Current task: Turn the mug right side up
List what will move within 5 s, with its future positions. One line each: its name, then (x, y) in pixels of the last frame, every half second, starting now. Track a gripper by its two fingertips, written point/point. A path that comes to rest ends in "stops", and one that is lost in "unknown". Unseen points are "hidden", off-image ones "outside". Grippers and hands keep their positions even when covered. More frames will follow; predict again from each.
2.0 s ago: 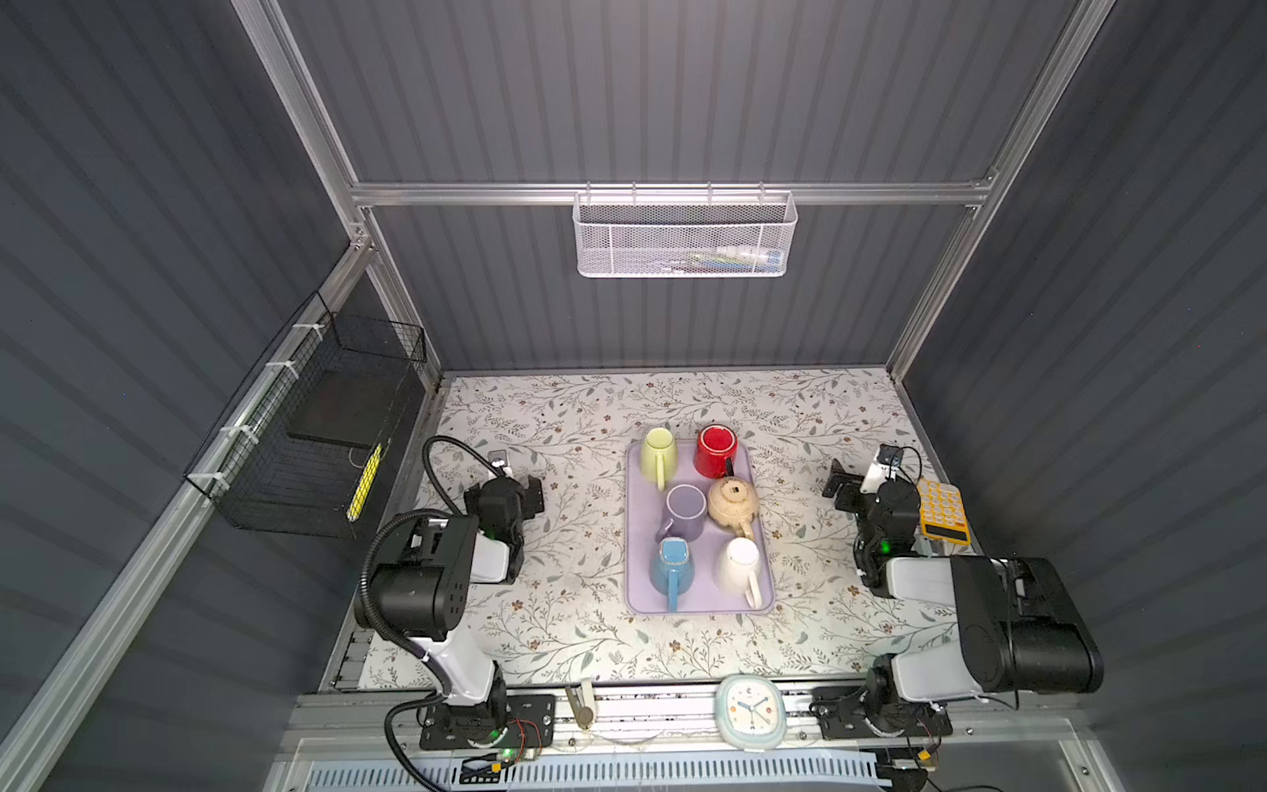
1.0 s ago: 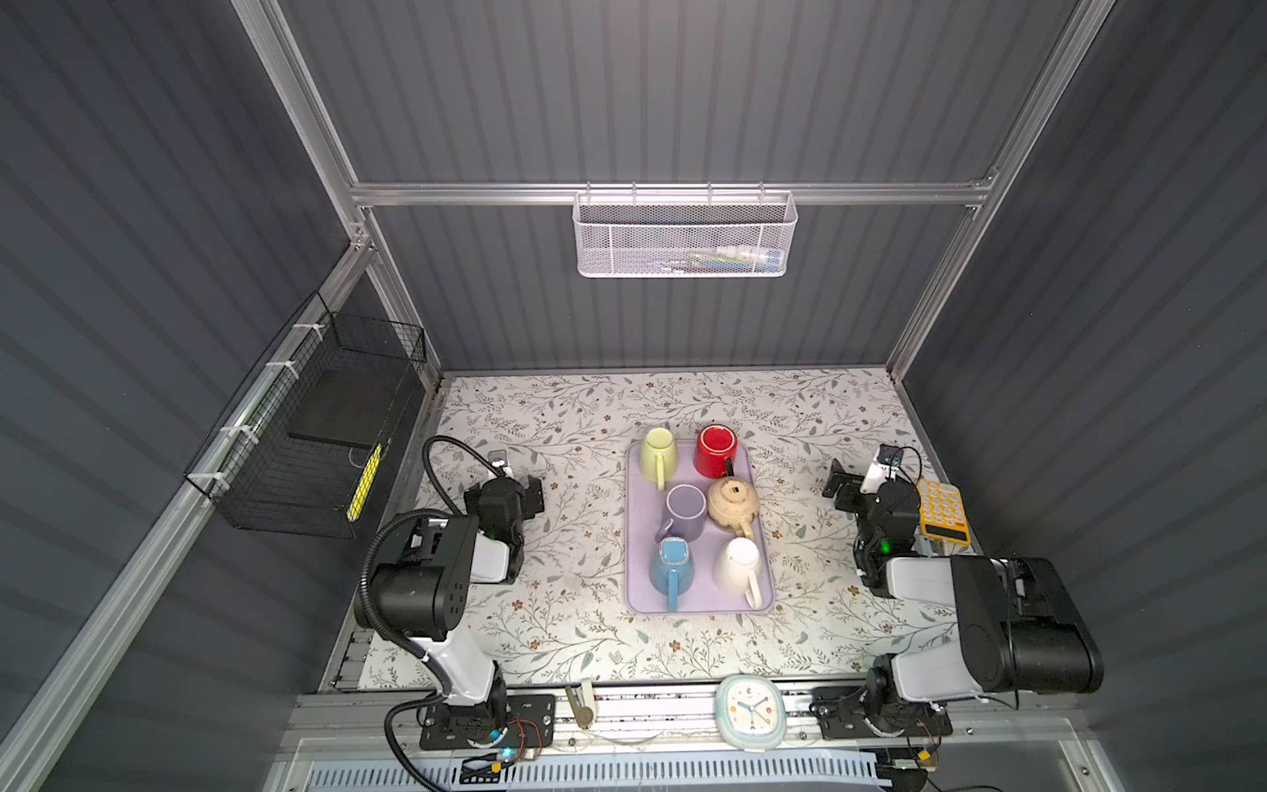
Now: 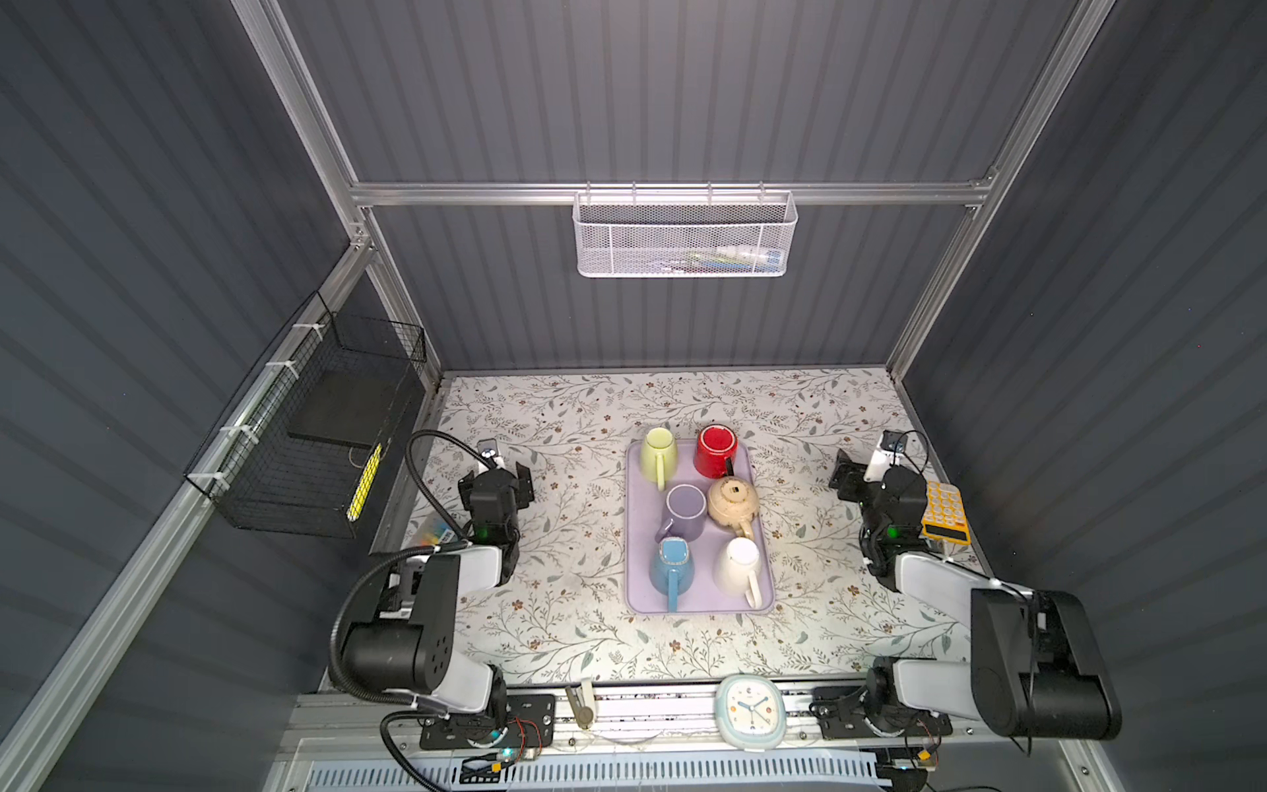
robot's left gripper: (480, 474)/(520, 467) (516, 418)/(559, 417) (563, 431)/(603, 442) (583, 448)/(621, 464) stops
robot's right gripper: (840, 453)/(882, 459) (812, 440)/(852, 441) (777, 436)/(811, 431) (735, 451)/(762, 443) (723, 466)/(745, 459) (722, 464)/(737, 459) (723, 464)/(733, 462) (728, 465)/(733, 464) (731, 465)/(744, 460) (731, 468)/(742, 464) (731, 472)/(739, 469)

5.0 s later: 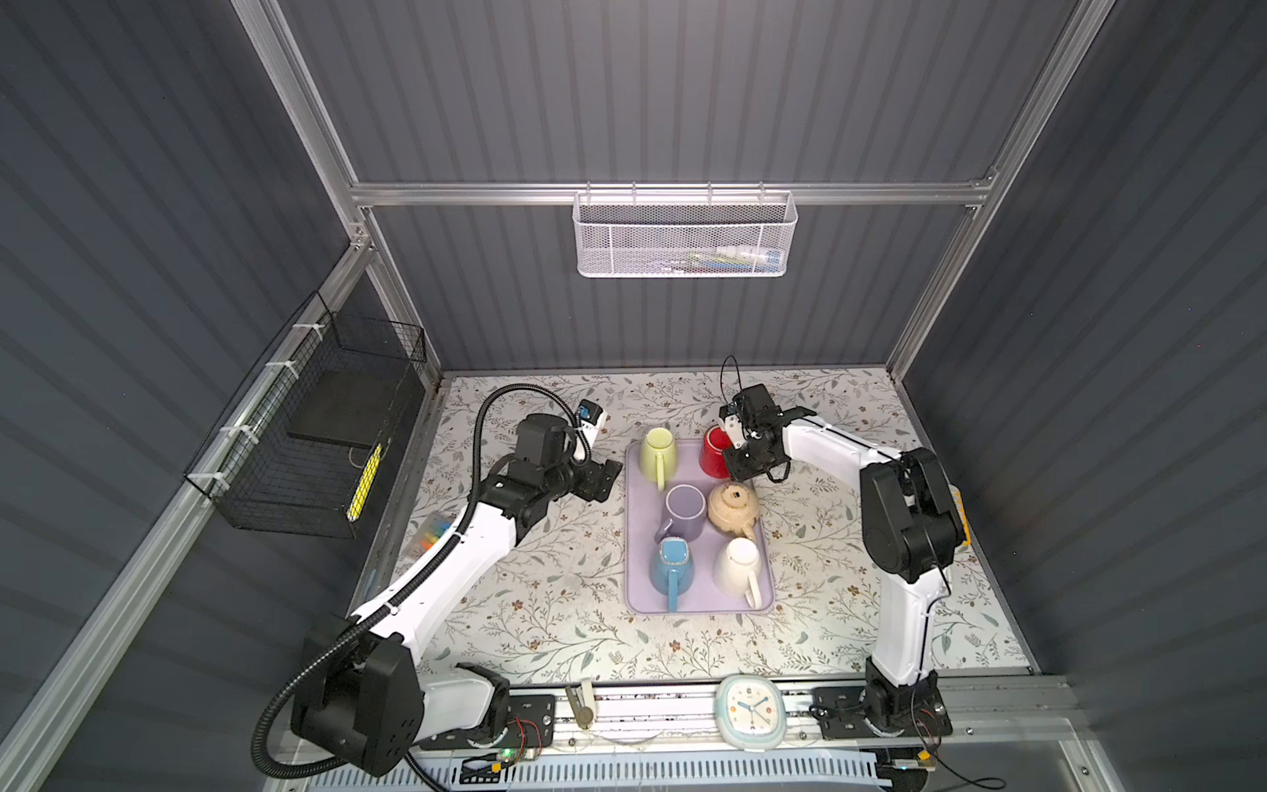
red mug: (723, 451) (723, 451) (724, 450) (726, 443) (728, 428) (731, 416) (730, 417) (720, 413) (712, 405) (705, 406) (702, 407)
robot's left gripper: (587, 449)/(624, 468) (587, 449)/(624, 468) (587, 450)/(624, 468) (587, 450)/(624, 468) (588, 450)/(624, 468) (592, 452)/(629, 468) (622, 434)/(655, 447) (649, 420)/(673, 431) (672, 419)/(689, 430) (685, 413)/(698, 423) (689, 404)/(699, 414)
robot's right gripper: (731, 472)/(739, 469) (733, 473)/(737, 471) (733, 473)/(737, 471) (734, 467)/(739, 465) (737, 451)/(742, 449) (742, 442)/(747, 440) (738, 448)/(742, 446) (725, 440)/(728, 438) (715, 433)/(718, 432) (710, 436)/(712, 435) (706, 436)/(708, 435)

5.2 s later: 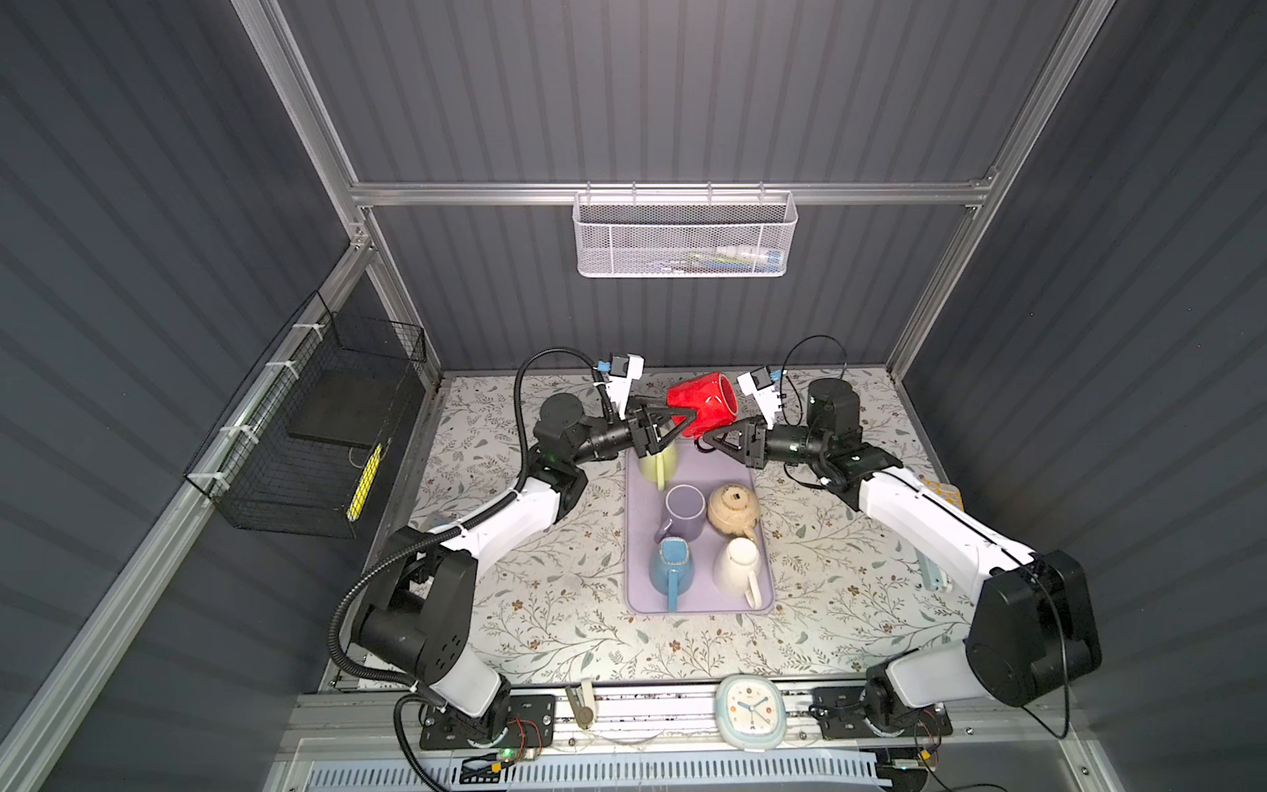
red mug: (701, 406) (695, 404) (699, 400) (699, 402) (689, 401) (670, 405) (645, 404) (616, 397) (583, 395) (561, 401) (545, 405)
robot's left gripper: (689, 404)/(699, 413) (692, 401)/(699, 408) (696, 401)/(698, 404) (702, 401)/(703, 402) (697, 399)/(698, 399) (681, 407)/(682, 408) (661, 404)/(663, 405) (631, 400)/(634, 400) (605, 405)/(608, 406) (586, 406)/(588, 407) (568, 405)/(571, 405)
robot's right gripper: (705, 437)/(706, 436) (698, 436)/(699, 435) (698, 433)/(699, 432) (695, 439)/(698, 435) (695, 440)/(698, 436) (695, 441)/(698, 435) (695, 443)/(698, 437) (695, 449)/(700, 443) (698, 453)/(706, 447) (709, 458)/(720, 452) (715, 459)/(728, 453)

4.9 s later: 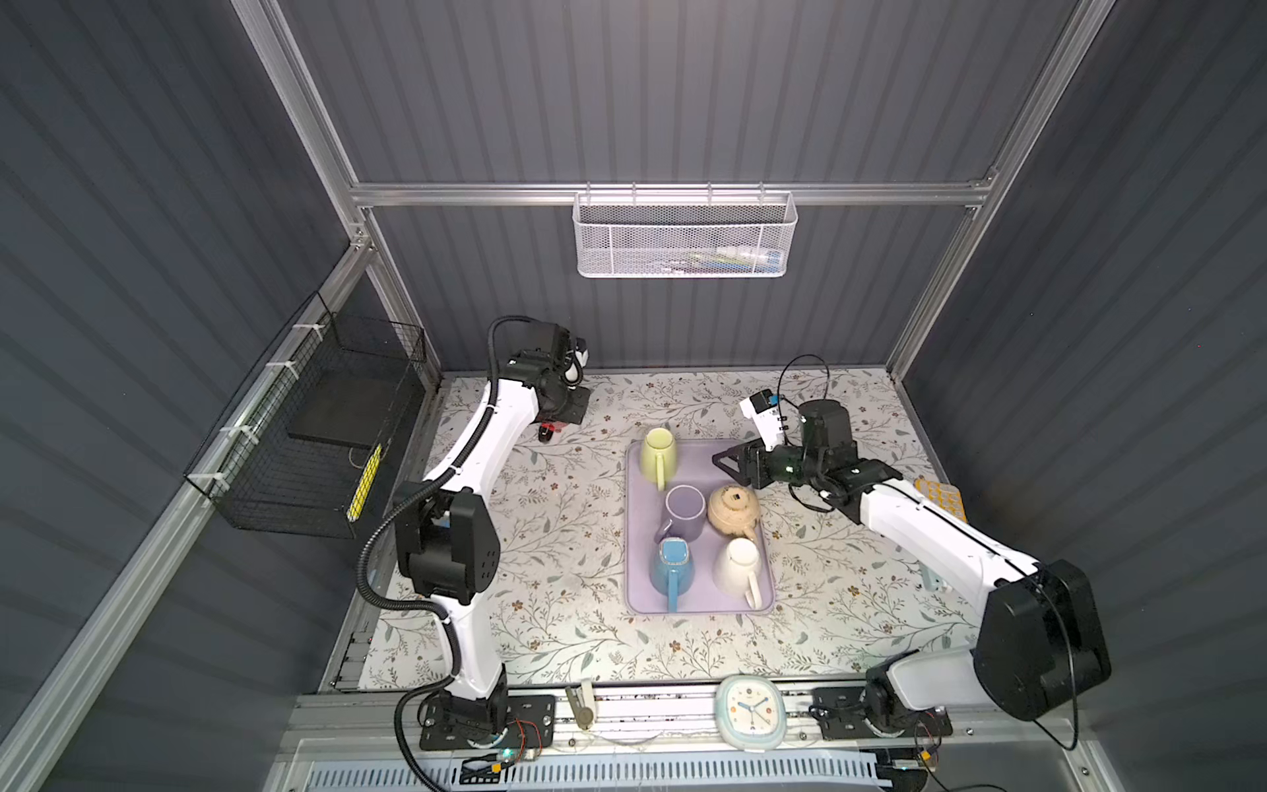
red mug: (548, 406) (531, 402) (519, 408) stops
robot's left gripper: (573, 408)/(576, 409) (548, 401)/(551, 401) (536, 403)/(539, 403) (538, 411)/(541, 412) (534, 416)/(536, 416) (534, 416)/(536, 416) (530, 412)/(538, 412) (523, 411)/(542, 411) (519, 399)/(539, 399) (514, 380)/(536, 381) (513, 384)/(539, 388)
robot's right gripper: (714, 459)/(727, 453) (719, 469)/(732, 463) (723, 476)/(737, 470) (725, 479)/(739, 474) (723, 481)/(738, 476) (721, 479)/(735, 475) (722, 476)/(736, 472) (722, 475)/(737, 471) (721, 470)/(737, 466) (716, 465)/(731, 461) (709, 459)/(725, 455)

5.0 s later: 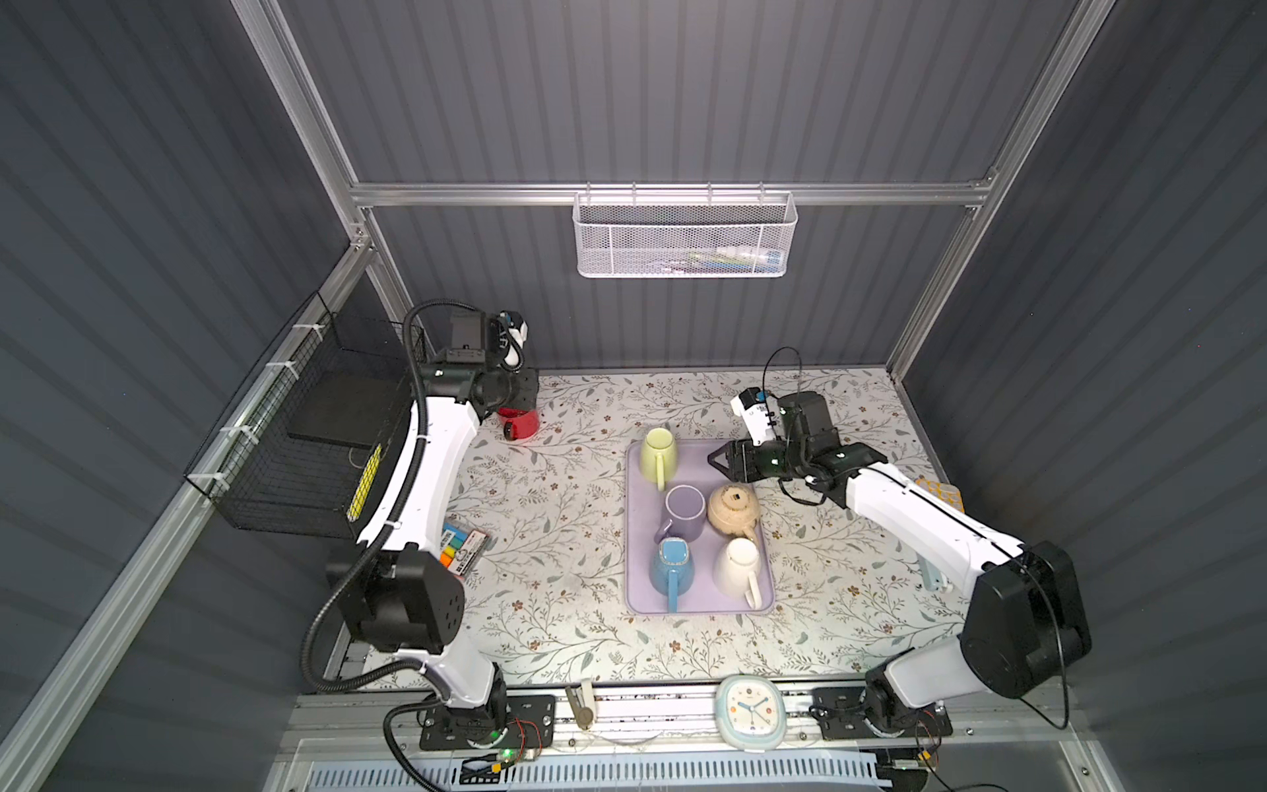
robot's left gripper: (513, 384)/(539, 388) (548, 425)/(573, 431) (556, 443)/(579, 450) stops
robot's right gripper: (709, 459)/(725, 455) (685, 454)/(704, 450) (661, 459)/(681, 455) (655, 466)/(675, 463) (652, 474)/(672, 471) (656, 473)/(670, 470) stops

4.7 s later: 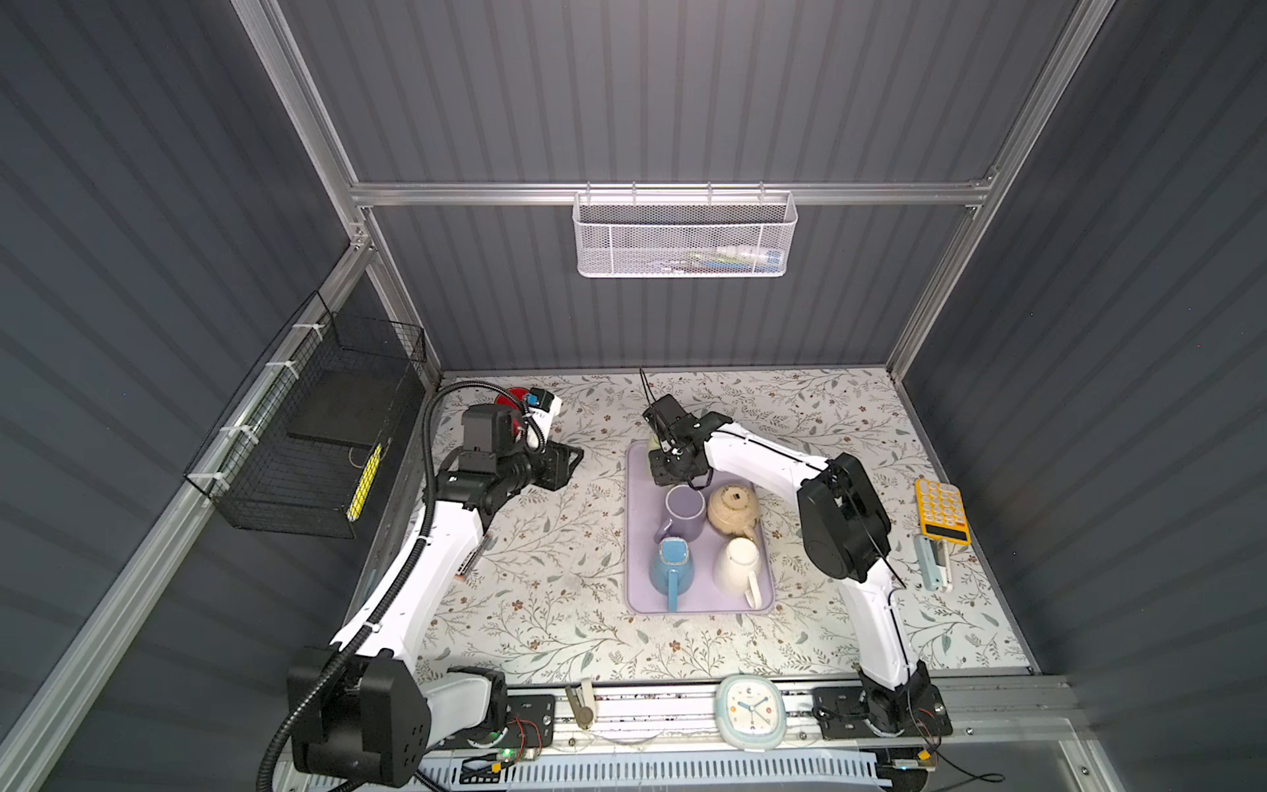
light green mug: (665, 449) (673, 444) (679, 439) (683, 434) (687, 418) (696, 414) (706, 409) (715, 400) (715, 394) stops
robot's left gripper: (564, 449)/(586, 455) (564, 449)/(586, 455) (565, 449)/(586, 455) (565, 450)/(586, 456) (567, 447)/(588, 451) (597, 437)/(614, 439) (631, 430)/(645, 432) (664, 415)/(674, 418) (681, 394)/(688, 398) (693, 393)/(698, 397) (697, 392)/(701, 396)
robot's right gripper: (665, 474)/(670, 473) (671, 472)/(676, 471) (679, 470)/(684, 469) (685, 456)/(690, 455) (690, 437)/(695, 436) (702, 437)/(707, 436) (713, 433)/(718, 432) (714, 430)/(718, 429) (711, 422)/(714, 421) (707, 423)/(709, 422) (702, 424)/(704, 423)

